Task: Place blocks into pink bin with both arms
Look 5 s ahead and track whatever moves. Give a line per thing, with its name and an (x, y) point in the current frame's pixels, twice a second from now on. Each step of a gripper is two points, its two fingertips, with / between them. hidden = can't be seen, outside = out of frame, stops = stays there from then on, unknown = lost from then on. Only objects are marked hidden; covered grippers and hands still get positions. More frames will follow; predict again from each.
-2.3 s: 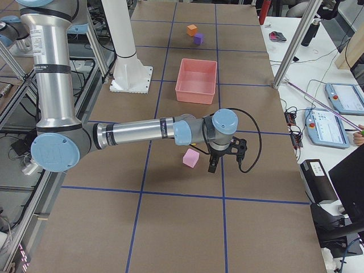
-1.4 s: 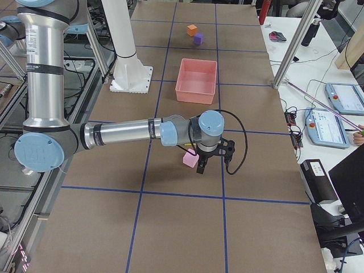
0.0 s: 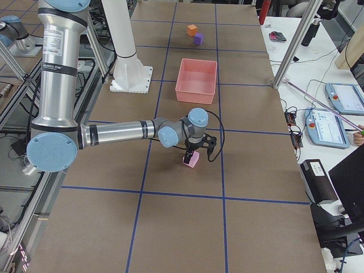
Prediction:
pink block: (191, 158) (192, 159) (188, 161) (190, 157) (200, 120) (208, 87) (198, 85) (193, 86) (191, 89) (188, 91) hidden
robot's left gripper: outside/(203, 0) outside/(203, 0) outside/(203, 0) outside/(204, 0) outside/(206, 1) (212, 4)/(211, 9) (212, 16)/(211, 21) (207, 28)/(204, 33) (203, 31)/(200, 36) (201, 33)/(198, 38) (200, 35)/(196, 40)
robot's right gripper: (192, 148)/(187, 162) (191, 149)/(185, 163) (191, 151)/(185, 164) (193, 149)/(188, 157) (207, 115)/(203, 122) (209, 82)/(204, 88) (198, 78)/(194, 84) (193, 80)/(189, 86) (194, 77)/(188, 87) (198, 77)/(192, 87) (202, 91)/(197, 103)

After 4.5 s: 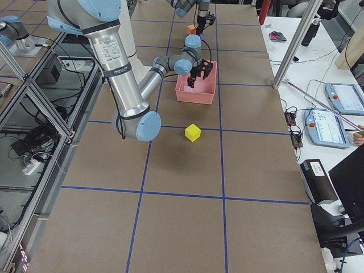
yellow block: (193, 133) (193, 133) (193, 133) (193, 133) (193, 133) (193, 133) (192, 134) (194, 126) (205, 100) (203, 88) (199, 78)
purple block: (198, 39) (199, 39) (199, 40) (202, 38) (204, 36) (204, 38) (202, 42) (200, 48) hidden hidden hidden
robot's left gripper: (201, 33)/(198, 38) (200, 35)/(196, 40) (199, 37)/(197, 40) (203, 35)/(201, 38) (206, 32)/(205, 36) (204, 35)/(203, 39) (202, 38)/(202, 42) (200, 44)/(200, 49) (199, 59)/(198, 63) (198, 64)/(198, 69) (205, 49)/(205, 55)
robot's right gripper: (198, 77)/(192, 87) (202, 91)/(197, 102) (197, 112)/(194, 123) (196, 125)/(192, 137) (200, 128)/(192, 139) (197, 127)/(188, 136) (195, 128)/(186, 137) (196, 123)/(190, 128) (207, 96)/(202, 101) (206, 78)/(200, 83) (201, 74)/(195, 78)

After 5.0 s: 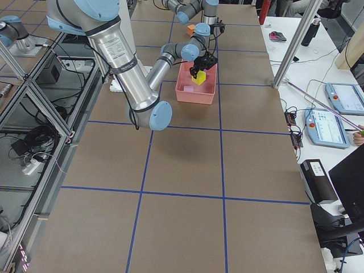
yellow block: (198, 77) (193, 77) (191, 79) (189, 80) (189, 80) (189, 80) (189, 80) (189, 80) hidden hidden hidden
orange block: (192, 30) (192, 30) (192, 30) (192, 30) (192, 30) (192, 30) (192, 30) (192, 31) (196, 34) (198, 44) (197, 59)
robot's left gripper: (205, 47)/(205, 53) (206, 26)/(203, 31) (206, 16)/(200, 21) (202, 18)/(196, 22) (201, 21)/(195, 24) (199, 25)/(192, 28) (196, 27)/(189, 30) (195, 28)/(189, 31) (197, 31)/(193, 33) (201, 39)/(200, 41) (195, 55)/(195, 57)
robot's right gripper: (200, 74)/(195, 78) (195, 73)/(190, 78) (190, 73)/(183, 80) (193, 72)/(185, 80) (204, 75)/(196, 85) (210, 82)/(203, 92) (212, 84)/(205, 94) (211, 88)/(204, 98) (212, 98)/(206, 109) (211, 111)/(207, 123) (210, 117)/(207, 129)

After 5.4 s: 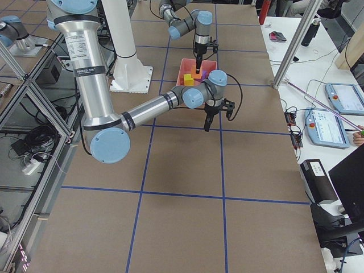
orange block: (197, 72) (201, 77) (204, 80) (205, 83) (206, 85) (206, 87) stops
robot's left gripper: (198, 69)/(197, 73) (202, 74)/(201, 78) (204, 78)/(203, 82) (204, 74)/(203, 80) (203, 55)/(201, 60) (206, 31)/(203, 35) (209, 11)/(205, 16) outside/(206, 3) outside/(205, 1) stops
robot's right gripper: (210, 119)/(206, 130) (211, 119)/(207, 131) (211, 119)/(207, 131) (211, 119)/(207, 131) (215, 123)/(212, 136) (215, 138)/(213, 153) (209, 152)/(207, 170) (207, 157)/(206, 175) stops

